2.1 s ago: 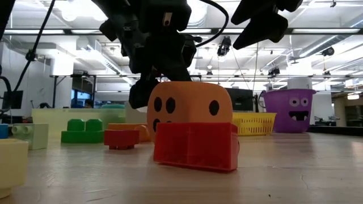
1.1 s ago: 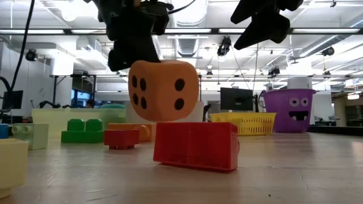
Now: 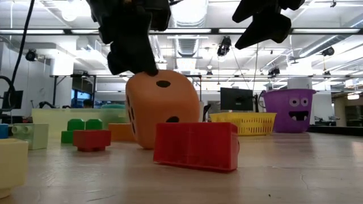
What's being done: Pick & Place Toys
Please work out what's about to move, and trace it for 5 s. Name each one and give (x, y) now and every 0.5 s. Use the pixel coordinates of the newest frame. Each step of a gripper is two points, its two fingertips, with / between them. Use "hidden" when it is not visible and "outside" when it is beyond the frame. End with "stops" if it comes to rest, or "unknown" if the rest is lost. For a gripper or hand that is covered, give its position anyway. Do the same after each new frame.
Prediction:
large orange die: (163, 109) (173, 118) (172, 117) (172, 118) (173, 118) (179, 117) (178, 118) (177, 119) stops
robot's left gripper: (149, 86)/(151, 79) (158, 104)/(164, 92) (158, 107)/(162, 93) (162, 99)/(169, 80) (157, 102)/(162, 83) (167, 89)/(177, 60) (167, 89)/(173, 71) (171, 98)/(173, 92) (161, 109)/(173, 103) (161, 109)/(172, 104) (162, 109)/(168, 105)
robot's right gripper: (235, 22)/(237, 47) (235, 22)/(237, 47) (235, 17)/(236, 44) (236, 17)/(236, 43) (235, 17)/(236, 43) (236, 16)/(236, 43) (237, 16)/(237, 42) stops

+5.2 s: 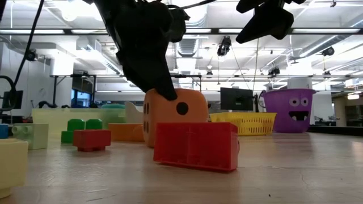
large orange die: (175, 118) (152, 67) (112, 53) (89, 71) (86, 91) (84, 101) (82, 111) (81, 118) stops
robot's left gripper: (163, 104)/(168, 99) (139, 59)/(146, 51) (101, 46)/(113, 41) (84, 61)/(99, 63) (80, 83)/(95, 85) (76, 102)/(94, 103) (76, 108)/(93, 109) (75, 110)/(93, 111) (70, 112)/(95, 113) stops

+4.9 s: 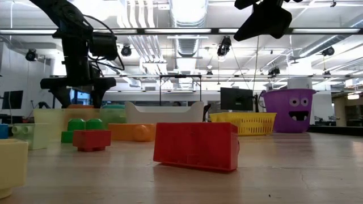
green two-stud block: (83, 131) (83, 131) (83, 131) (83, 131) (83, 131) (83, 131) (84, 127) (84, 122) (96, 96) (127, 29) hidden
robot's left gripper: (70, 113)/(97, 113) (72, 105)/(98, 105) (72, 90)/(95, 84) (79, 80)/(82, 72) (88, 77)/(80, 64) (98, 100)/(81, 103) (95, 122)/(76, 131) (82, 143)/(70, 148) (89, 117)/(83, 117) outside outside
robot's right gripper: (236, 10)/(235, 39) (236, 9)/(235, 39) (236, 10)/(235, 39) (241, 42)/(242, 60) (244, 52)/(245, 69) (241, 44)/(240, 60) (244, 32)/(239, 51) outside/(237, 15) outside/(235, 8) outside outside

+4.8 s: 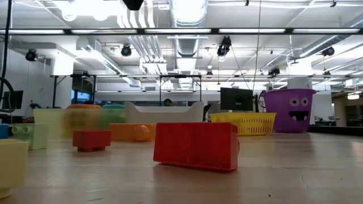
green two-stud block: hidden hidden hidden hidden hidden hidden (201, 7) (204, 22) (209, 40) (214, 61) (220, 82)
robot's left gripper: outside outside outside outside outside (141, 53)/(141, 37) (136, 59)/(139, 46) stops
robot's right gripper: outside outside outside outside outside outside (204, 7)/(204, 7) (206, 22)/(206, 22) (210, 52)/(210, 52) (214, 73)/(214, 73) (218, 82)/(218, 82)

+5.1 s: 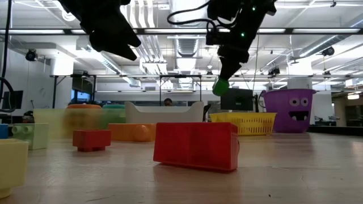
green two-stud block: (221, 86) (226, 96) (230, 106) (234, 113) (238, 114) (242, 115) (246, 120) stops
robot's left gripper: (136, 59)/(139, 46) (136, 59)/(139, 46) (136, 59)/(139, 46) (137, 58)/(139, 45) (137, 58)/(139, 45) (137, 58)/(139, 45) (137, 58)/(139, 45) (139, 56)/(144, 39) (137, 50)/(147, 30) (129, 42)/(137, 18) (129, 43)/(136, 19)
robot's right gripper: (219, 84)/(219, 84) (225, 91)/(225, 91) (235, 109)/(235, 109) (234, 115)/(234, 115) (238, 116)/(238, 116) (236, 104)/(242, 105) (228, 88)/(233, 88) (252, 84)/(231, 80) (235, 101)/(214, 97) (232, 132)/(211, 127) (229, 135)/(217, 133)

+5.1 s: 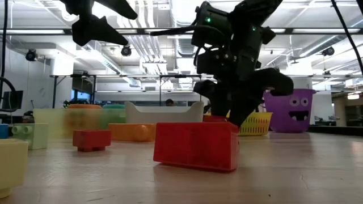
red rectangular block: (218, 126) (222, 103) (225, 81) (229, 95) (227, 104) (226, 111) (226, 114) stops
robot's left gripper: (128, 43)/(136, 19) (127, 44)/(135, 21) (127, 44)/(135, 19) (123, 63)/(133, 49) (124, 64)/(135, 48) (125, 62)/(137, 46) (125, 62)/(137, 46) (125, 63)/(137, 47) (125, 63)/(137, 47) (126, 62)/(138, 47) (107, 70)/(113, 51)
robot's right gripper: (227, 132)/(216, 130) (210, 88)/(205, 89) (222, 78)/(222, 79) (228, 101)/(229, 101) (224, 106)/(224, 106) (224, 117)/(224, 116) (224, 118)/(223, 117) (226, 120)/(225, 120) (227, 120)/(225, 119) (227, 101)/(226, 101) (230, 67)/(230, 72)

